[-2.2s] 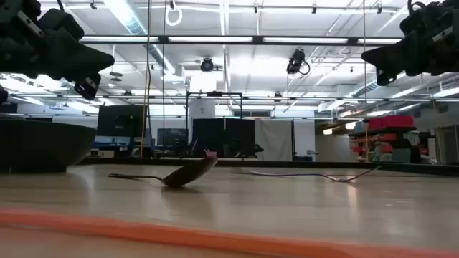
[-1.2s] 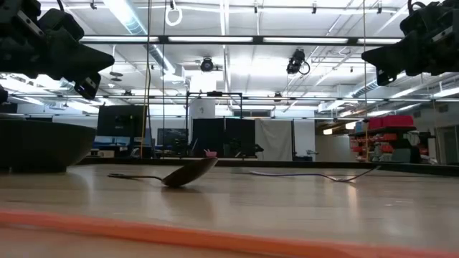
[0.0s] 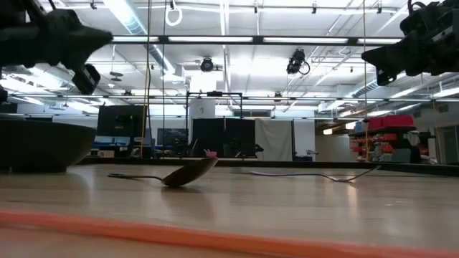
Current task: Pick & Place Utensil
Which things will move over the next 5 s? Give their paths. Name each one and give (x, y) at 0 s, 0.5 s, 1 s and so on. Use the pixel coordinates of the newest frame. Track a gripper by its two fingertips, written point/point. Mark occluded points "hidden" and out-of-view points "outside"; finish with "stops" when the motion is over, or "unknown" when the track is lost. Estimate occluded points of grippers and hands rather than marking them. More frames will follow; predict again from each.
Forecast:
dark bowl: (37, 145) (37, 145) (37, 145) (37, 145) (37, 145) (37, 145) (37, 145) (37, 145) (35, 145) (33, 138) (61, 104)
robot's left gripper: (110, 33)/(109, 31) (108, 6)/(107, 3) outside outside (25, 85)/(25, 82) (40, 98)/(40, 95) (42, 104)/(42, 103) (44, 121)/(48, 125) (33, 130)/(36, 137) (28, 131)/(28, 131) (62, 71)/(62, 71)

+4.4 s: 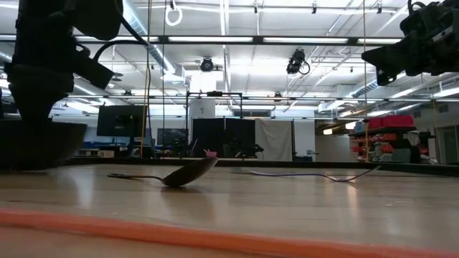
dark bowl: (27, 145) (55, 111) (88, 88) (128, 79) (159, 72) (160, 72) (169, 70) (181, 70) (193, 74) (203, 78) (214, 83)
robot's left gripper: (31, 133)/(31, 133) (58, 84)/(58, 84) (74, 72)/(74, 71) (124, 45)/(124, 45) (108, 48)/(107, 48) (110, 49)/(110, 49) (119, 47)/(118, 46) (138, 50)/(136, 49) (149, 51)/(147, 50) (183, 55)/(182, 54) (198, 54)/(197, 54)
robot's right gripper: (363, 57)/(363, 58) (363, 57)/(363, 58) (362, 50)/(361, 50) (360, 18)/(360, 19) (321, 42)/(321, 42) (261, 23)/(262, 30) (224, 50)/(234, 65) (215, 69)/(225, 81) (222, 82)/(228, 88) (234, 99)/(235, 100) (236, 103)/(236, 103)

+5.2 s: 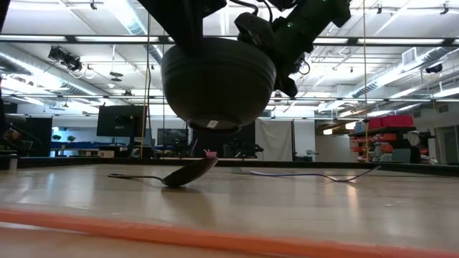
dark bowl: (218, 85) (219, 87) (227, 74) (271, 75) (299, 119) (315, 145) (319, 150) (320, 152) stops
robot's left gripper: (199, 54)/(197, 53) (195, 56)/(184, 53) (142, 31)/(128, 23) outside outside outside outside outside outside outside outside
robot's right gripper: (237, 104)/(237, 104) (238, 105)/(238, 105) (240, 96)/(240, 96) (289, 80)/(289, 80) (326, 117)/(326, 117) (342, 140)/(342, 140) (344, 141)/(344, 141) (345, 142)/(347, 142) (346, 140)/(358, 141) (301, 76)/(312, 87) outside/(236, 18)

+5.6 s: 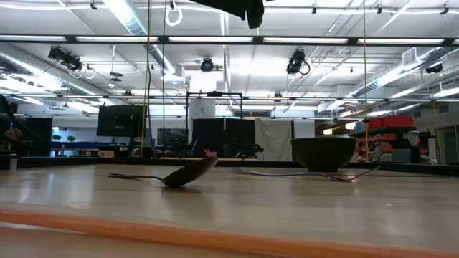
robot's right gripper: outside outside outside/(188, 2) outside/(188, 2) outside/(188, 5) outside/(198, 10) outside/(171, 43) (69, 58)/(114, 95) (50, 74)/(96, 100) (30, 98)/(81, 118) outside/(48, 104)

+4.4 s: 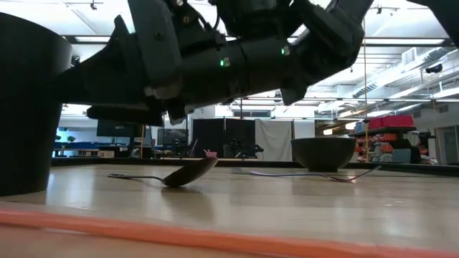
tall black cup: (7, 105) (4, 105) (7, 105) (45, 108) (43, 91) (155, 49) (261, 26) (332, 73) (350, 115) (350, 130) (355, 137)
robot's left gripper: outside outside outside (8, 122)/outside outside outside outside outside outside stops
robot's right gripper: (41, 93)/(88, 114) outside/(47, 104) outside/(50, 116) outside/(40, 126) outside/(36, 115) outside (246, 19)/(258, 34) (313, 79)/(333, 83) (335, 120)/(356, 122) (341, 132)/(363, 133) (344, 139)/(366, 140)

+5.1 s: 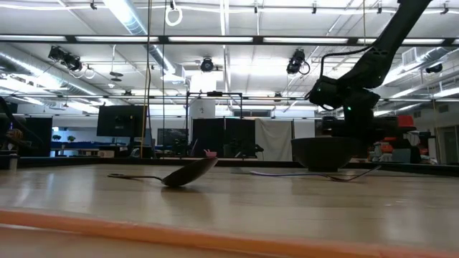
tall black cup: (356, 138) (364, 140) (353, 132) (322, 104) (285, 81) (228, 90) (198, 113) (196, 127) (195, 133) (193, 133) (190, 133)
robot's right gripper: (347, 141)/(369, 142) (354, 144)/(377, 147) (346, 140)/(368, 140) (329, 128)/(350, 127) (265, 80)/(283, 83) (198, 95)/(217, 103) (170, 128)/(193, 135) (172, 144)/(194, 145) (165, 138)/(195, 140) (161, 121)/(194, 127) (161, 110)/(193, 119)

